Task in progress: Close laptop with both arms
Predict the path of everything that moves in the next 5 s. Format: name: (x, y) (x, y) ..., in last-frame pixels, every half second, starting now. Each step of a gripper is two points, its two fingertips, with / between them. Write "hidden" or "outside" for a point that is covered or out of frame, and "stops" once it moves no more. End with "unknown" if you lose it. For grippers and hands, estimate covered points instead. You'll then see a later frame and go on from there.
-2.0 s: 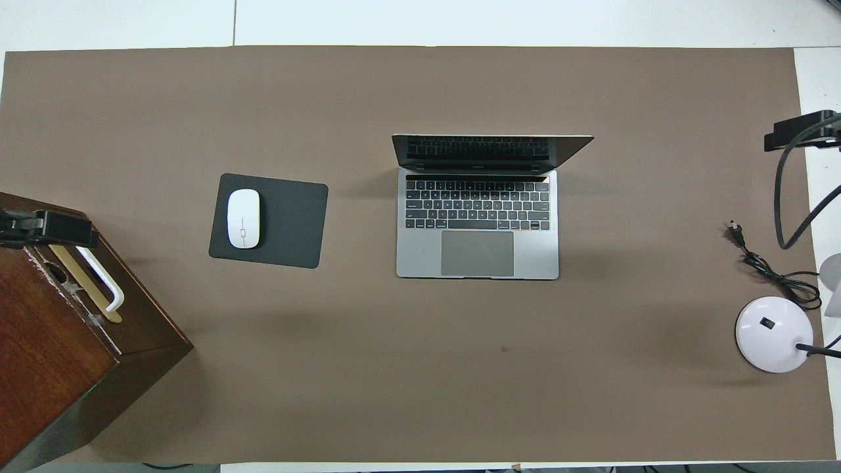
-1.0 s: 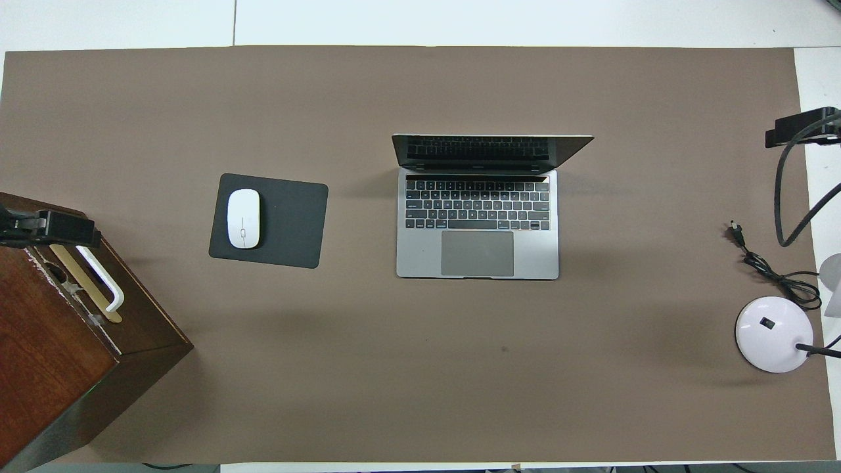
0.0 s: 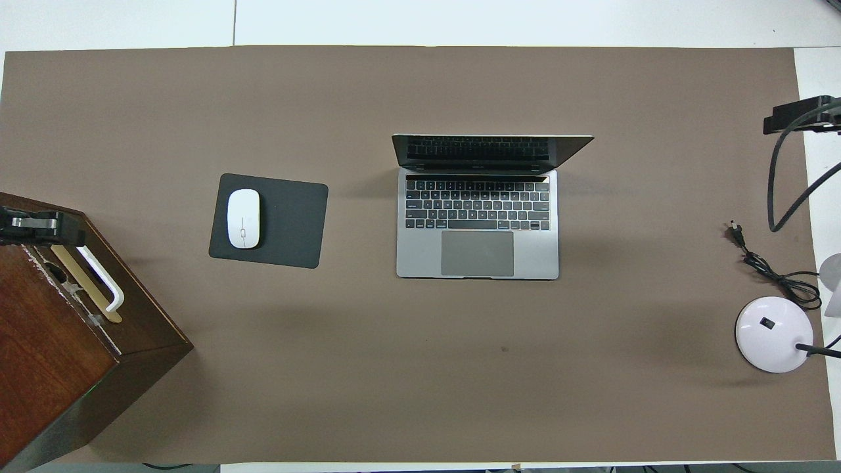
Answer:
robot's left gripper: (78, 237)/(46, 238) (61, 235)/(60, 235) (71, 227)/(70, 227) (144, 218)/(143, 218) (232, 218)/(232, 218) (291, 223)/(290, 223) (338, 216)/(337, 216) (374, 216)/(374, 216) (399, 234)/(398, 234) (410, 246)/(410, 246) (411, 249)/(410, 249)
robot's right gripper: (838, 124)/(768, 124) (790, 102)/(732, 103) (733, 70)/(678, 72) (627, 78)/(573, 77) (578, 90)/(522, 87) (529, 111)/(473, 112) (524, 111)/(475, 112) (503, 112)/(500, 112) (510, 112)/(510, 112) stops

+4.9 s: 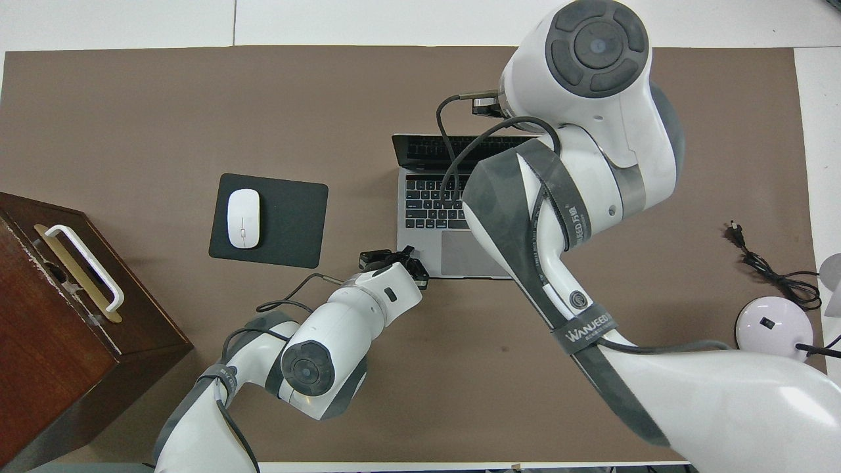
silver laptop: (481, 205) (481, 205) (481, 205) (481, 207) (480, 220) stops
robot's right gripper: (511, 111)/(511, 111) (518, 108)/(517, 108) (512, 107)/(511, 107) (505, 134)/(505, 134) (526, 161)/(525, 161) (518, 189)/(517, 189) (513, 212)/(513, 212) (507, 215)/(506, 215) (503, 216)/(502, 216) stops

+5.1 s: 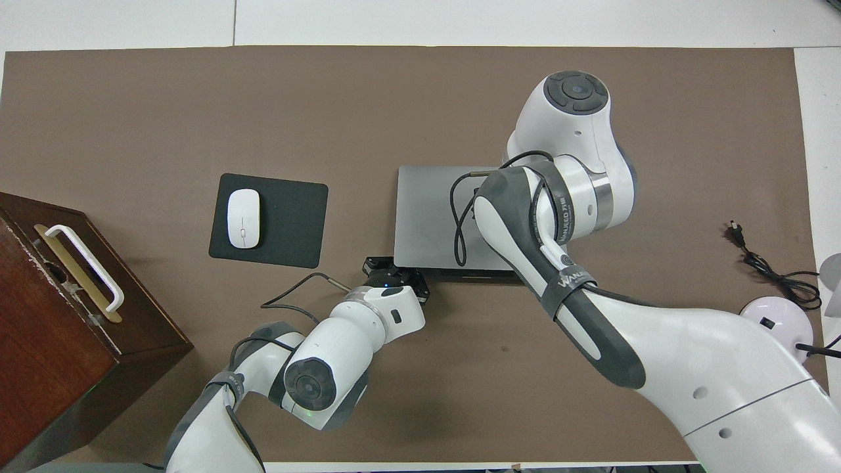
robot's left gripper: (413, 258)/(413, 258) (413, 258)/(413, 258) (407, 256)/(406, 256) (379, 268)/(378, 268) (356, 281)/(356, 281) (341, 288)/(341, 288) (322, 283)/(322, 282) (301, 273)/(301, 273) (263, 264)/(262, 264) (153, 250)/(152, 250) (42, 242)/(41, 242)
robot's right gripper: (501, 215)/(500, 215) (524, 195)/(524, 195) (662, 134)/(662, 134) (838, 133)/(820, 134) outside/(804, 179) (836, 208)/(763, 210) (836, 207)/(764, 209) (832, 205)/(759, 207) (827, 202)/(755, 205) (837, 202)/(763, 204) (837, 199)/(763, 202)

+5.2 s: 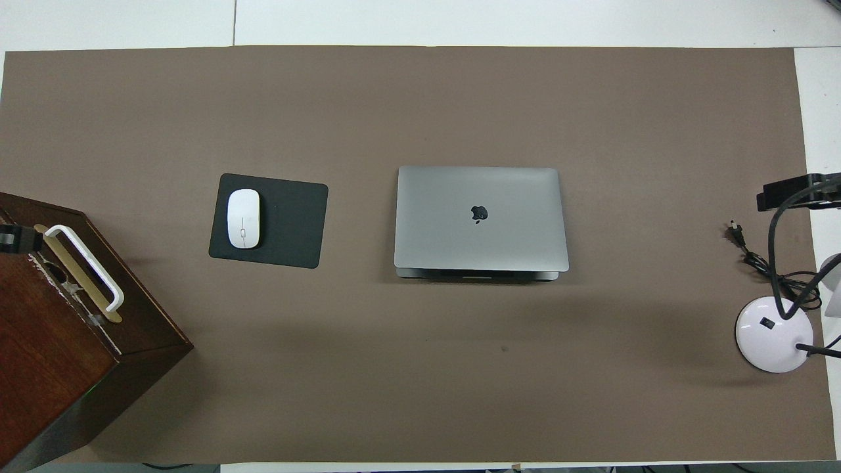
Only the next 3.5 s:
robot's left gripper: (32, 240)/(7, 239) (34, 241)/outside (18, 220)/outside (31, 206)/outside (41, 214)/outside (49, 211)/outside (52, 211)/outside (56, 209)/outside
robot's right gripper: (836, 199)/(762, 202) (836, 199)/(762, 202) (831, 198)/(758, 201) (835, 202)/(762, 204) outside/(786, 208) outside/(773, 212) (838, 212)/(766, 212) (838, 212)/(766, 212)

